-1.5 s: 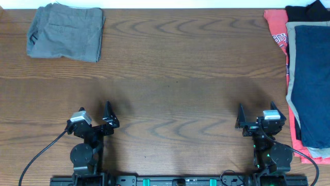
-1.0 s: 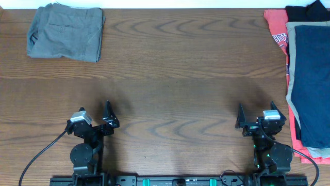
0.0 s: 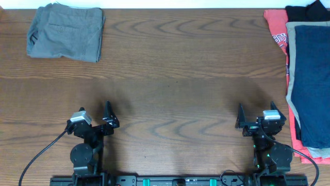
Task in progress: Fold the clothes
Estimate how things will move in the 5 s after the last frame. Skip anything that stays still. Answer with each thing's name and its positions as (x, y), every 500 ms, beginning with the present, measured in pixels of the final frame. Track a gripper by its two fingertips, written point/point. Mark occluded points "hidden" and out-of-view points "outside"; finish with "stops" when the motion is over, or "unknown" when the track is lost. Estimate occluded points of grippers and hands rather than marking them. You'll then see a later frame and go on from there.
right gripper: (240, 103)/(272, 101) (234, 106)/(261, 102) (227, 109)/(249, 102) (228, 100)/(249, 93) (240, 74)/(267, 70) (256, 47)/(287, 45) (287, 24)/(309, 22) (291, 30)/(308, 29) (290, 38)/(306, 34) (290, 45)/(304, 39) (288, 48)/(301, 36)

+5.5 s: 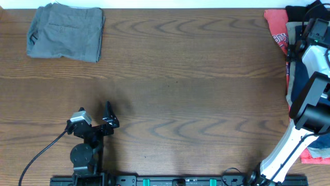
right gripper: (289, 50)/(302, 37) (291, 51)/(304, 40) (296, 53)/(309, 42) (301, 53)/(311, 42) (306, 51)/(314, 42) (307, 51)/(315, 41) (304, 51)/(314, 38) (303, 48)/(315, 33) (297, 49)/(311, 29) (294, 49)/(309, 28) (297, 44)/(312, 23)

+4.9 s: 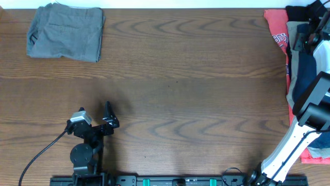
navy blue shorts: (316, 86) (316, 86) (316, 86) (316, 86) (315, 86) (313, 82) (312, 79) (264, 73) (207, 88) (182, 96) (178, 97)
right gripper: (296, 44)/(311, 23) (299, 45)/(313, 24) (302, 48)/(314, 27) (300, 49)/(313, 29) (299, 49)/(312, 31) (303, 33)/(311, 23) (308, 18)/(311, 15) (236, 19)/(238, 17) (158, 48)/(160, 45) (149, 75)/(150, 51) (204, 75)/(205, 58)

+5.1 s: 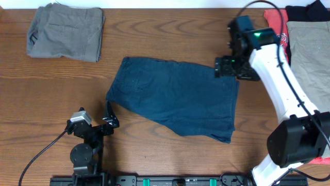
navy blue shorts: (178, 97) (178, 97) (178, 97) (183, 95) (190, 91) (195, 89) (197, 89) stops
left gripper: (82, 107)/(108, 101) (82, 107)/(108, 101) (82, 107)/(108, 101) (82, 107)/(108, 101) (82, 107)/(108, 101) (82, 107)/(108, 101) (82, 107)/(108, 101) (82, 107)/(108, 101) (84, 106)/(109, 100) (91, 102)/(116, 98) (99, 97)/(122, 97)
right gripper: (217, 74)/(218, 60) (232, 86)/(236, 71) (224, 95)/(233, 82) (230, 91)/(236, 82) (240, 86)/(243, 80) (243, 81)/(246, 74) (242, 76)/(247, 65) (246, 66)/(251, 52) (250, 56)/(255, 41) stops

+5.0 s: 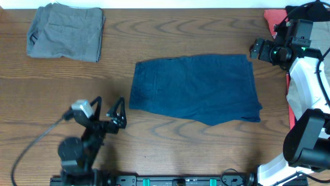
navy blue shorts: (199, 88) (199, 88) (199, 88) (199, 88) (199, 88) (199, 88) (201, 89) (197, 89) (173, 92) (155, 89) (161, 84)
left gripper: (99, 97)/(122, 97) (117, 84)/(131, 90) (135, 72)/(140, 84) (138, 70)/(140, 83) (140, 67)/(146, 79) (143, 66)/(151, 77) (145, 72)/(151, 81) (139, 86)/(140, 88) (116, 82)/(116, 85) (112, 69)/(112, 72) (135, 63)/(133, 65)

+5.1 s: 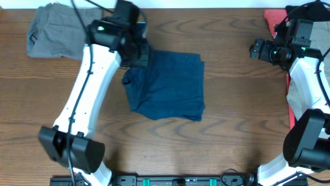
navy blue shorts: (165, 84) (172, 85) (177, 85) (183, 86) (189, 87) (193, 87) (194, 88) (197, 89) (195, 91) (178, 86) (178, 86)
left gripper: (142, 64)/(139, 66) (166, 69)/(162, 70) (178, 73)/(174, 73) (192, 79)/(188, 80) (204, 85)/(201, 86) (204, 86)/(194, 86) (200, 92)/(184, 90) (204, 103)/(188, 101) (199, 105)/(182, 102) (171, 92)/(155, 94) (172, 91)/(155, 91)

